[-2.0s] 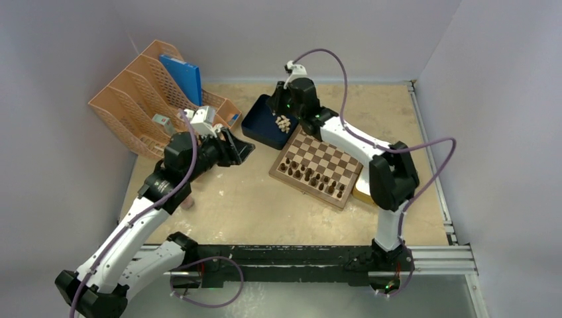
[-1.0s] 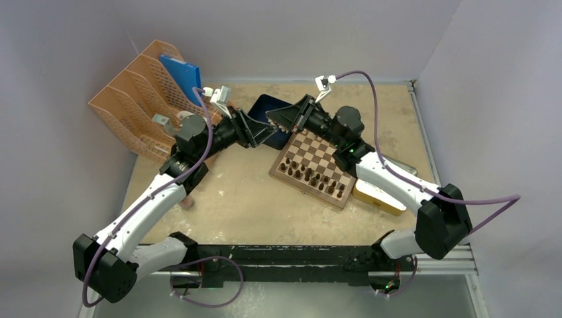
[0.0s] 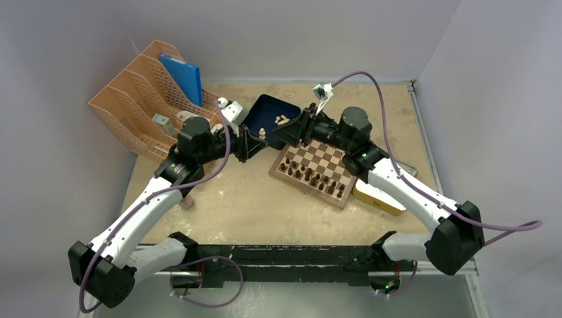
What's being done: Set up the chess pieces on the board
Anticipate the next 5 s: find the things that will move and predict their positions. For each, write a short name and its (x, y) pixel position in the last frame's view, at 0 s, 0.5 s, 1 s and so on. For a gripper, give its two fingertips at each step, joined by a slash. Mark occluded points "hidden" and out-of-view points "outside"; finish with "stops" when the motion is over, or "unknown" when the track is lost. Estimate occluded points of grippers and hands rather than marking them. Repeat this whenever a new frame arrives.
light wooden chess piece: (262, 134) (263, 145) (262, 148) (262, 151) (277, 138) (292, 124) hidden hidden hidden hidden hidden
robot's left gripper: (265, 139)/(267, 142) (264, 151)/(265, 155) (265, 153)/(266, 157) (264, 154)/(266, 158) (260, 151)/(264, 158) (246, 145)/(258, 159) (240, 158)/(257, 167) (231, 159)/(249, 168) stops
robot's right gripper: (272, 132)/(277, 128) (270, 139)/(275, 132) (262, 151)/(266, 144) (260, 148)/(263, 144) (262, 143)/(263, 142) (290, 117)/(293, 117) (327, 107)/(330, 107) (334, 121)/(337, 122) (343, 130)/(345, 130) stops

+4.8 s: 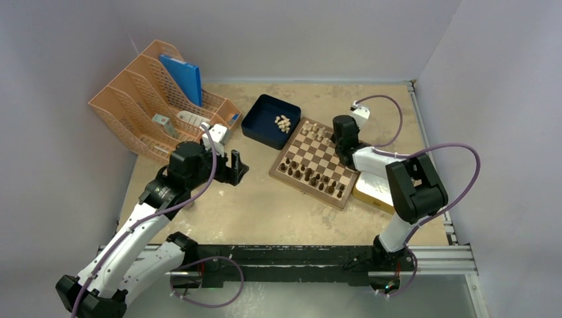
robot's left gripper: (228, 158)/(247, 167) (228, 158)/(247, 166) (227, 158)/(247, 167) (228, 158)/(247, 167) (227, 158)/(247, 167) (227, 158)/(247, 167) (227, 158)/(246, 167) (227, 158)/(246, 167) (226, 158)/(245, 166) (222, 156)/(242, 164) (216, 154)/(237, 162)
robot's right gripper: (339, 131)/(341, 131) (337, 124)/(339, 124) (334, 126)/(336, 126) (329, 124)/(331, 125) (330, 126)/(332, 127) (330, 127)/(332, 127) (328, 127)/(333, 128) (328, 124)/(334, 126) (321, 111)/(327, 112) (284, 101)/(290, 102) (274, 114)/(279, 115)

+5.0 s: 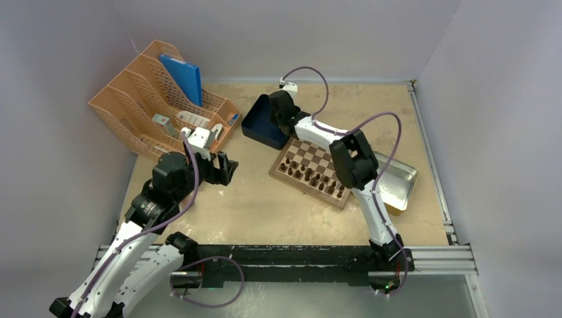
light wooden chess pawn: hidden hidden hidden hidden hidden hidden (273, 133) (272, 136) (271, 138) (271, 140) (268, 144)
robot's left gripper: (216, 154)/(237, 162) (213, 153)/(234, 160) (212, 153)/(233, 160) (213, 153)/(234, 160) (220, 158)/(238, 162) (240, 152)/(252, 154) (255, 134)/(268, 135) (262, 133)/(271, 133) (268, 138)/(273, 137) (271, 140)/(273, 139) (266, 143)/(268, 142)
robot's right gripper: (274, 114)/(279, 115) (275, 116)/(280, 117) (274, 119)/(279, 119) (272, 119)/(274, 119) (273, 113)/(274, 113) (281, 122)/(282, 121) (274, 134)/(275, 133) (271, 139)/(272, 138) (272, 140)/(273, 139) (271, 142)/(273, 140) (268, 146)/(276, 137)

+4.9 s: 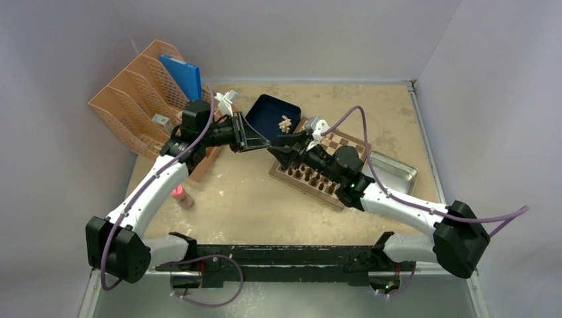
light wooden chess pawn: (269, 144) (266, 146) (264, 146) (263, 146) (266, 142) (285, 116) hidden hidden (334, 144) stops
robot's left gripper: (268, 143)/(269, 142) (262, 142)/(263, 140) (262, 143)/(262, 141) (262, 144)/(262, 142) (261, 148)/(261, 142) (240, 139)/(250, 137) (225, 159)/(243, 160) (221, 159)/(240, 162) stops
robot's right gripper: (268, 146)/(276, 137) (270, 143)/(276, 136) (267, 142)/(270, 138) (263, 147)/(265, 144) (266, 145)/(266, 144) (287, 117)/(288, 117) (331, 127)/(332, 127) (334, 138)/(335, 138) (333, 145)/(334, 145) stops

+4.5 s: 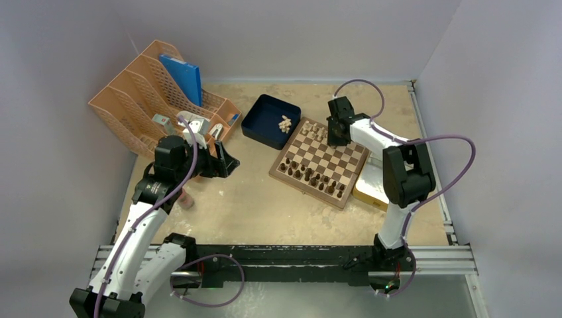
robot's right gripper: (331, 144)/(336, 144) (333, 143)/(336, 143) (332, 142)/(336, 143) (334, 136)/(340, 136) (302, 100)/(308, 100) (281, 116)/(286, 113) (283, 119)/(289, 116) (284, 124)/(289, 121) stops

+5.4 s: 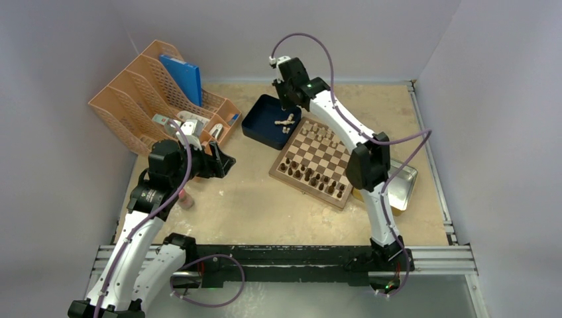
light wooden chess piece: (284, 110) (321, 113) (353, 131) (358, 141) (361, 147) (360, 147) (359, 148) (359, 148) (359, 148) hidden hidden
robot's right gripper: (284, 103)/(286, 102) (317, 108)/(319, 108) (354, 128)/(356, 128) (362, 143)/(364, 143) (361, 142)/(363, 142) (361, 144)/(363, 144) (360, 143)/(366, 145) (354, 116)/(361, 118) (299, 104)/(304, 103) (273, 118)/(278, 114) (270, 123)/(275, 116)

